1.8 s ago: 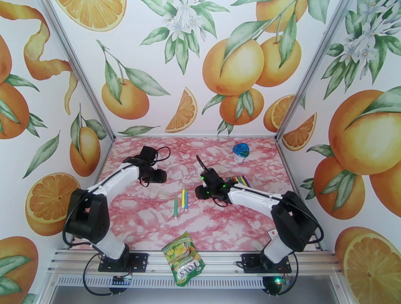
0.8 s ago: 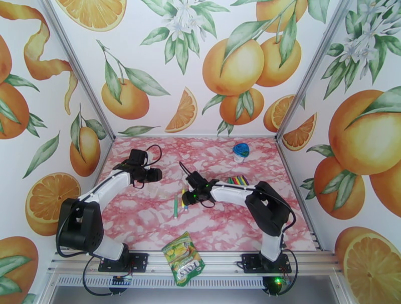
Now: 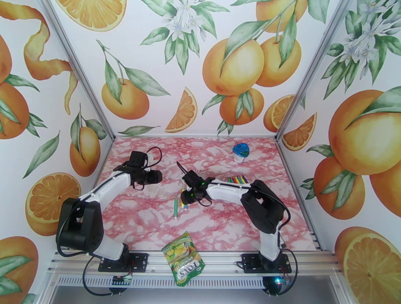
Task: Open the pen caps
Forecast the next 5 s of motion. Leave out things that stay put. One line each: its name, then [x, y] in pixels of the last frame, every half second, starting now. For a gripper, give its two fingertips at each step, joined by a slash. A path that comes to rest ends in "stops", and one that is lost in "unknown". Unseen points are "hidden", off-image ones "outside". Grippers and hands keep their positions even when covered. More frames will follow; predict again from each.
blue pen: [187, 200] [190, 200] [192, 199] [195, 199] [198, 195] [195, 188] [192, 184] stops
clear cap of blue pen: hidden hidden hidden hidden [194, 186] [191, 180] [188, 176] stops
left gripper: [162, 180]/[162, 175] [161, 180]/[161, 175] [161, 180]/[161, 175] [163, 178]/[163, 173] [170, 176]/[170, 170] [182, 173]/[182, 168] [187, 173]/[188, 168] [188, 174]/[190, 169] stops
right gripper: [184, 202]/[189, 200] [188, 201]/[192, 199] [190, 201]/[194, 199] [193, 201]/[196, 199] [197, 197]/[199, 195] [194, 190]/[197, 189] [192, 187]/[195, 186] stops

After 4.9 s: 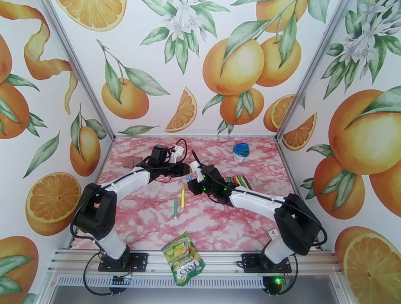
blue pen: [192, 182] [193, 181] [194, 180] [197, 189] [207, 186] [215, 181] [219, 181] [222, 183] [225, 184] hidden hidden
clear cap of blue pen: [189, 174] [189, 173] [189, 172] [180, 157] hidden hidden hidden hidden hidden hidden hidden
left gripper: [189, 173]/[190, 171] [188, 172]/[190, 171] [188, 172]/[190, 170] [180, 157]/[181, 155] [164, 162]/[166, 160] [152, 174]/[153, 172] [149, 179]/[151, 178] [149, 183]/[151, 182] [149, 186]/[150, 186] stops
right gripper: [190, 185]/[194, 184] [192, 184]/[195, 183] [193, 183]/[196, 181] [196, 192]/[199, 190] [206, 189]/[209, 187] [214, 184]/[217, 183] [218, 184]/[221, 184] [220, 186]/[224, 185] [223, 187]/[226, 186] stops

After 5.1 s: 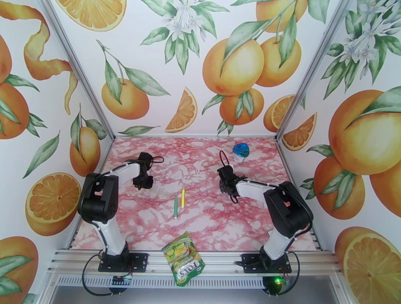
yellow pen: [183, 198] [183, 198] [183, 198] [183, 198] [183, 198] [186, 197] [188, 197] [188, 195] [189, 190] [189, 185] [188, 183]
clear cap of yellow pen: [184, 188] [184, 188] hidden hidden hidden hidden hidden hidden [185, 179] [185, 177] [184, 175]
left gripper: [148, 188]/[152, 186] [147, 186]/[152, 184] [152, 183]/[154, 179] [156, 179]/[157, 174] [156, 175]/[156, 170] [154, 174]/[154, 169] [155, 175]/[155, 170] [161, 174]/[161, 169] [174, 173]/[175, 168] [182, 173]/[184, 167] [184, 173]/[186, 168]
right gripper: [224, 188]/[229, 186] [220, 186]/[225, 185] [203, 190]/[208, 189] [187, 194]/[192, 192] [180, 197]/[185, 196] [183, 199]/[188, 197] [186, 199]/[189, 197] [187, 197]/[190, 195] [188, 192]/[191, 191] [188, 188]/[191, 187] [187, 186]/[190, 185]

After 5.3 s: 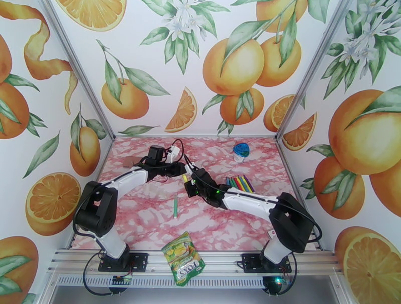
yellow pen: [188, 183] [189, 183] [190, 182] [190, 182] [191, 184] [194, 186] [208, 181] [214, 181] [218, 184] stops
clear cap of yellow pen: [184, 174] [186, 174] [187, 173] [186, 172] [177, 164] [170, 158] hidden hidden hidden hidden hidden
left gripper: [184, 173]/[187, 168] [185, 173]/[187, 170] [186, 173]/[187, 171] [185, 171]/[187, 169] [177, 164]/[178, 162] [167, 159]/[168, 157] [148, 170]/[150, 168] [140, 179]/[142, 178] [141, 184]/[143, 183] [143, 187]/[144, 186] [143, 188]/[146, 186]
right gripper: [187, 186]/[190, 185] [188, 186]/[191, 184] [189, 185]/[192, 184] [189, 185]/[192, 184] [190, 187]/[193, 186] [193, 189]/[196, 188] [207, 184]/[210, 183] [213, 184]/[216, 184] [216, 187]/[219, 186] stops

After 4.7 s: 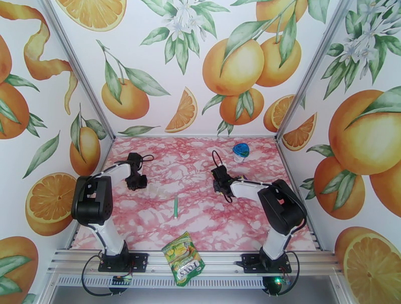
green pen: [176, 207] [176, 207] [176, 207] [176, 207] [176, 207] [176, 207] [176, 207] [179, 206] [183, 203] [187, 196] [190, 189]
clear cap of green pen: [176, 197] [176, 197] [176, 197] [176, 197] [176, 197] [176, 197] hidden hidden hidden hidden [186, 181]
left gripper: [143, 188]/[145, 186] [143, 188]/[146, 186] [143, 188]/[147, 186] [145, 186]/[149, 183] [149, 181]/[150, 177] [152, 175]/[152, 170] [153, 174]/[153, 169] [153, 174]/[153, 169] [156, 174]/[156, 169] [162, 174]/[162, 169] [170, 172]/[170, 167]
right gripper: [219, 188]/[222, 187] [219, 188]/[223, 187] [218, 187]/[223, 187] [211, 188]/[216, 188] [195, 193]/[200, 192] [178, 198]/[183, 196] [174, 205]/[180, 204] [176, 208]/[180, 206] [181, 205]/[184, 203] [185, 198]/[188, 197] [189, 192]/[192, 191]

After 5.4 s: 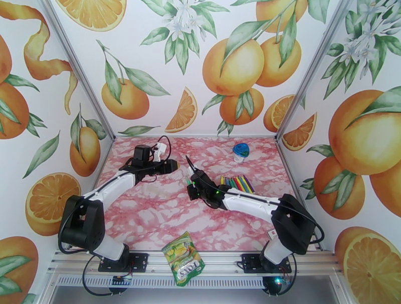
left gripper: [177, 169]/[179, 164] [184, 170]/[185, 165] [186, 172]/[189, 167] [187, 173]/[189, 169] [187, 173]/[189, 170] [187, 172]/[189, 170] [188, 171]/[190, 170] [189, 171]/[191, 169] [189, 170]/[191, 168] [177, 166]/[179, 164] [165, 162]/[167, 160]

